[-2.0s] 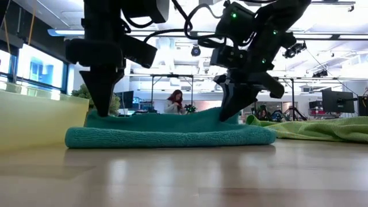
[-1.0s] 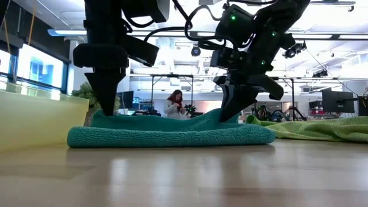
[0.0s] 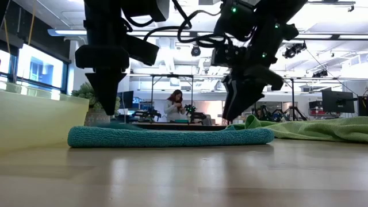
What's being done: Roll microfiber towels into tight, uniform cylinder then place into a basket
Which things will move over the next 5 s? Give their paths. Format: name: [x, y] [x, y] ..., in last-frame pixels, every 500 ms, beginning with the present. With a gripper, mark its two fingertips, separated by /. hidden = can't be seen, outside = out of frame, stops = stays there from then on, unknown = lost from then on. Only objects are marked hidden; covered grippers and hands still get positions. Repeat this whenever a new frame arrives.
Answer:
teal microfiber towel: [170, 136] [175, 137] [193, 136] [195, 136] [208, 135] stops
robot's left gripper: [111, 113]/[111, 114] [121, 105]/[121, 107] [129, 101]/[126, 103] [135, 103]/[131, 104] [137, 113]/[131, 113] [163, 118]/[155, 121] [172, 134]/[156, 142] [184, 132]/[169, 141] [178, 136]/[163, 144] [172, 139]/[166, 143] [175, 135]/[163, 143]
robot's right gripper: [227, 120]/[224, 119] [228, 137]/[224, 133] [227, 112]/[227, 112] [248, 135]/[250, 134] [245, 129]/[242, 123] [253, 99]/[250, 98] [265, 117]/[256, 114] [260, 135]/[247, 129] [261, 148]/[247, 141] [265, 130]/[252, 122] [248, 145]/[235, 135]

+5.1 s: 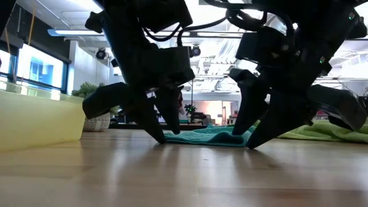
teal microfiber towel: [210, 137] [207, 137] [216, 136] [222, 136] [223, 135] [218, 131] [211, 131] [202, 133] [203, 134] [202, 135] [200, 137]
robot's left gripper: [175, 134]/[163, 143] [170, 127]/[159, 135] [176, 127]/[162, 136] [187, 123]/[174, 132] [192, 137]/[182, 145] [179, 130]/[178, 131] [169, 122]/[168, 122] [149, 131]/[148, 131] [162, 123]/[162, 123] [166, 129]/[166, 129] [164, 135]/[164, 135]
robot's right gripper: [247, 146]/[235, 136] [250, 147]/[247, 145] [266, 145]/[265, 145] [269, 145]/[269, 145] [269, 145]/[269, 145] [264, 134]/[264, 134] [270, 117]/[270, 117] [249, 109]/[249, 109] [252, 124]/[252, 124] [249, 127]/[248, 127] [246, 81]/[242, 91]

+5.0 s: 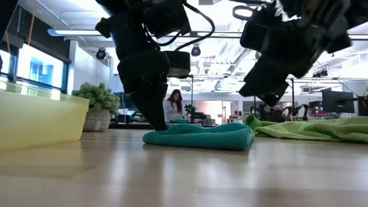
teal microfiber towel: [200, 137] [200, 138] [215, 139] [230, 140] [242, 140] [246, 140] [247, 140] [247, 140] [247, 140] [244, 140] [237, 141]
robot's left gripper: [164, 135]/[164, 135] [164, 135]/[164, 135] [152, 130]/[152, 131] [153, 118]/[145, 118] [198, 128]/[188, 132] [204, 143]/[194, 153] [198, 151]/[196, 154] [197, 152]/[196, 155] [195, 154]/[195, 156] [194, 154]/[196, 155] [189, 150]/[189, 150]
robot's right gripper: [245, 84]/[241, 94] [233, 123]/[231, 128] [236, 142]/[233, 144] [258, 149]/[249, 148] [300, 146]/[288, 146] [294, 143]/[283, 143] [283, 88]/[274, 92] [304, 139]/[282, 134] [307, 140]/[286, 132] [293, 151]/[285, 147] [294, 152]/[293, 152]

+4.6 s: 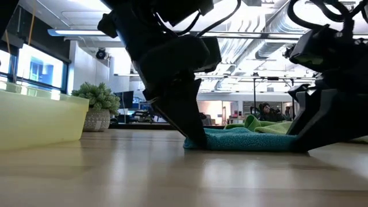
teal microfiber towel: [244, 140] [236, 141] [224, 140] [210, 134] [203, 137] [202, 136] [201, 135] [199, 135] [197, 135] stops
robot's left gripper: [194, 153]/[196, 153] [187, 150]/[188, 150] [182, 150]/[182, 149] [190, 132]/[191, 131] [173, 142]/[174, 141] [172, 145]/[173, 145] [171, 146]/[172, 146] [171, 146]/[172, 146] [173, 146]/[174, 146] [171, 145]/[173, 144] [148, 127]/[149, 124]
robot's right gripper: [291, 151]/[286, 148] [290, 149]/[290, 149] [273, 139]/[273, 140] [263, 137]/[263, 138] [254, 140]/[254, 141] [270, 110]/[263, 117] [282, 104]/[266, 105] [255, 130]/[244, 128] [249, 133]/[236, 129] [246, 145]/[234, 141] [245, 144]/[235, 142]

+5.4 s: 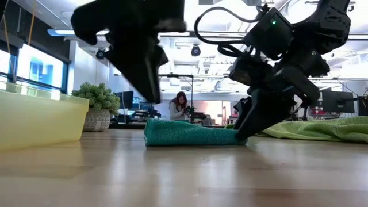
teal microfiber towel: [194, 133] [190, 132] [189, 131] [191, 130] [191, 131] [191, 131] [190, 130] [189, 130] stops
robot's left gripper: [160, 103]/[155, 102] [153, 88]/[149, 86] [163, 85]/[159, 85] [166, 106]/[164, 110] [170, 125]/[170, 130] [169, 136]/[171, 138] [169, 136]/[170, 135] [169, 134]/[169, 133] [169, 134]/[170, 133] [170, 135]/[171, 134] [155, 128]/[156, 124]
robot's right gripper: [238, 140]/[232, 141] [224, 135]/[223, 139] [216, 132]/[218, 135] [212, 129]/[216, 132] [212, 129]/[216, 132] [214, 131]/[217, 134] [218, 131]/[217, 133] [223, 112]/[217, 108] [219, 135]/[214, 128] [210, 136]/[208, 132] [208, 136]/[208, 136]

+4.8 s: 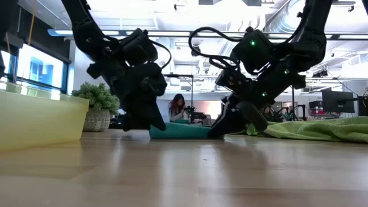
robot's left gripper: [161, 133]/[163, 130] [156, 109]/[154, 107] [163, 119]/[161, 123] [163, 137]/[163, 138] [158, 138]/[158, 137] [157, 138]/[158, 136] [157, 137]/[158, 136] [162, 135]/[163, 133] [164, 120]/[166, 115] [164, 107]/[159, 108] [166, 124]/[163, 128]
robot's right gripper: [208, 136]/[208, 136] [207, 130]/[207, 130] [204, 130]/[205, 130] [205, 134]/[205, 135] [212, 102]/[208, 105] [206, 123]/[202, 119] [202, 126]/[198, 121] [206, 137]/[204, 133] [208, 137]/[208, 137] stops

